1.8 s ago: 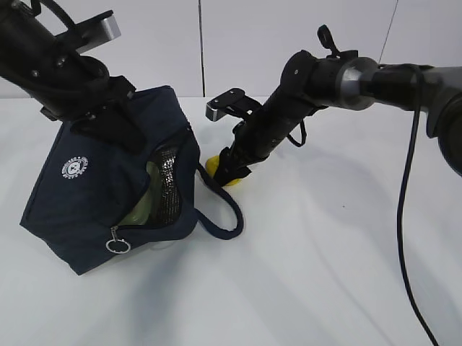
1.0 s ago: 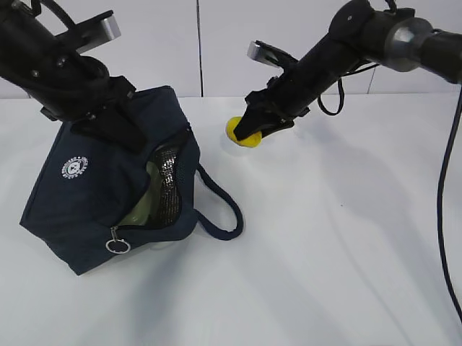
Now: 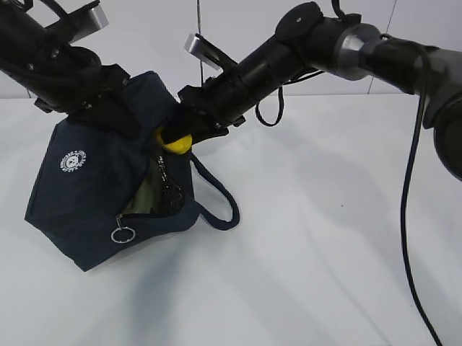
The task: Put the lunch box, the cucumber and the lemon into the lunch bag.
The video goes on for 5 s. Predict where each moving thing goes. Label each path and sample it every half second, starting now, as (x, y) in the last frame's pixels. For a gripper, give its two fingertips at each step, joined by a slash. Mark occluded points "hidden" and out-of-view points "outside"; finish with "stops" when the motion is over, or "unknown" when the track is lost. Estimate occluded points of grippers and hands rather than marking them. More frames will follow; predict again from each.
navy lunch bag: (115, 173) (115, 173) (115, 173) (115, 173) (115, 173) (115, 173) (113, 173) (106, 175) (110, 175) (112, 174) (113, 174)
yellow lemon: (174, 139) (160, 150) (152, 160) (162, 167) (165, 168) (165, 170) (164, 171) (156, 175) (160, 172) (164, 175) (168, 179)
pale green lunch box: (128, 192) (128, 192) (128, 192) (128, 192) (128, 192) (128, 192) (126, 193) (119, 196) (123, 194) (125, 194) (126, 193)
robot's right gripper: (167, 139)/(180, 142) (149, 139)/(163, 144) (147, 139)/(165, 144) (164, 135)/(181, 140) (198, 135)/(214, 141) (191, 171)/(206, 179) (178, 168)/(191, 179) (165, 184)/(174, 192) (170, 185)/(170, 185) (190, 164)/(190, 164) (193, 152)/(194, 153)

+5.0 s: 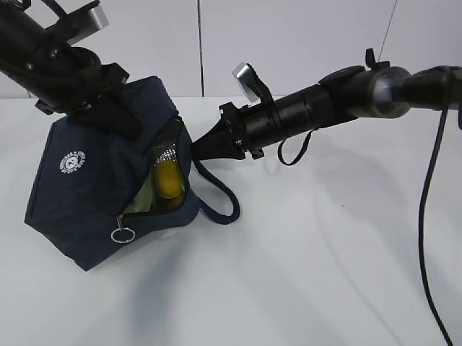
navy lunch bag: (113, 174) (113, 174) (112, 174) (111, 174) (120, 172) (133, 171) (181, 165) (220, 155) (229, 161) (221, 167) (205, 167)
yellow lemon: (168, 179) (168, 179) (167, 180) (165, 180) (169, 172) (177, 160) (210, 148) hidden hidden (214, 150) (198, 150)
pale green lunch box: (126, 193) (126, 193) (125, 193) (124, 193) (132, 192) (143, 190) hidden hidden (230, 178) (227, 178) hidden
robot's left gripper: (139, 135)/(140, 135) (139, 135)/(140, 134) (139, 135)/(140, 134) (139, 135)/(140, 134) (139, 135)/(140, 135) (148, 131)/(149, 131) (178, 118)/(179, 118) (229, 96)/(230, 95) (216, 117)/(217, 117) (203, 128)/(204, 128) (177, 129)/(179, 129)
robot's right gripper: (193, 152)/(195, 154) (186, 151)/(201, 165) (178, 155)/(190, 175) (174, 160)/(177, 164) (175, 161)/(175, 161) (177, 132)/(177, 132) (203, 96)/(203, 96) (233, 70)/(233, 70) (243, 83)/(243, 83) (239, 82)/(239, 82) (240, 74)/(241, 75)

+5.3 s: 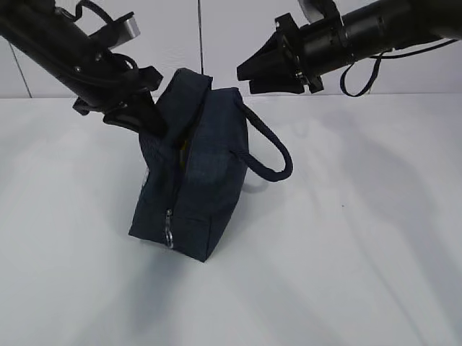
navy lunch bag: (193, 167) (193, 169) (193, 169) (197, 166) (214, 157) (236, 151) (238, 154) stops
yellow lemon: (186, 150) hidden hidden (198, 150) (214, 139) hidden hidden hidden hidden hidden hidden
robot's left gripper: (165, 134)/(166, 133) (166, 141)/(167, 140) (166, 141)/(167, 140) (171, 137)/(172, 137) (202, 131)/(203, 131) (231, 138)/(232, 137) (224, 148)/(240, 138) (204, 133)/(225, 125) (177, 75)/(199, 71) outside outside
robot's right gripper: (239, 76)/(248, 87) (227, 99)/(242, 112) (214, 126)/(233, 137) (228, 138)/(228, 138) (250, 108)/(250, 108) (265, 102)/(265, 102) (249, 97)/(265, 99) (242, 58)/(260, 61) outside outside outside

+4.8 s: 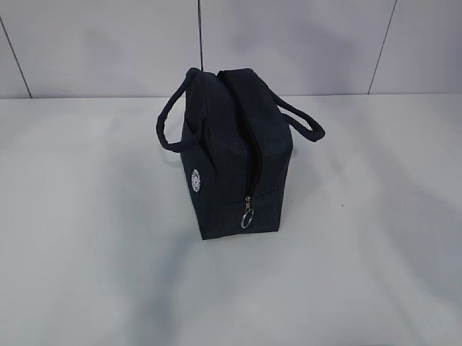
robot's right gripper: outside outside outside outside (443, 175)/(456, 161) (381, 219)/(397, 211) (280, 238)/(296, 229) (229, 235)/(246, 231) (215, 232)/(250, 230) (229, 235)/(264, 241) (227, 218)/(261, 224)

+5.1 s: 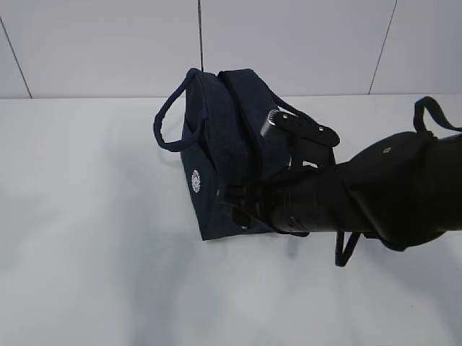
robot's right gripper: (225, 212)/(259, 218) (228, 219)/(257, 224) (222, 212)/(250, 217) (231, 211)/(245, 214) (226, 227)/(237, 229) (230, 218)/(251, 223) (235, 217)/(253, 221) (240, 215)/(256, 218) (243, 214)/(260, 213) (239, 223)/(239, 223) (224, 232)/(224, 232)

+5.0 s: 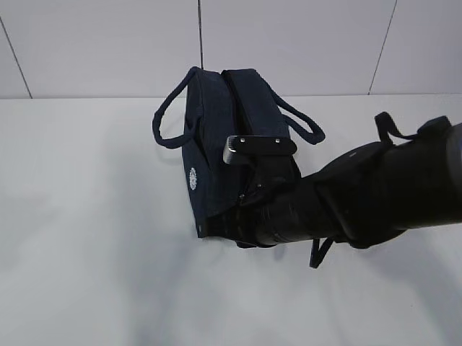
navy lunch bag: (236, 153) (236, 153) (236, 153) (236, 153) (236, 153) (237, 153) (237, 152) (234, 147) (235, 141) (230, 150) (231, 150)
robot's right gripper: (224, 232)/(224, 232) (223, 192)/(223, 192) (219, 220)/(241, 218) (225, 218)/(249, 216) (232, 216)/(254, 216) (245, 214)/(247, 214) (249, 209)/(249, 209) (243, 187)/(243, 187) (248, 180)/(248, 180) (243, 165)/(243, 165) (237, 177)/(238, 177)

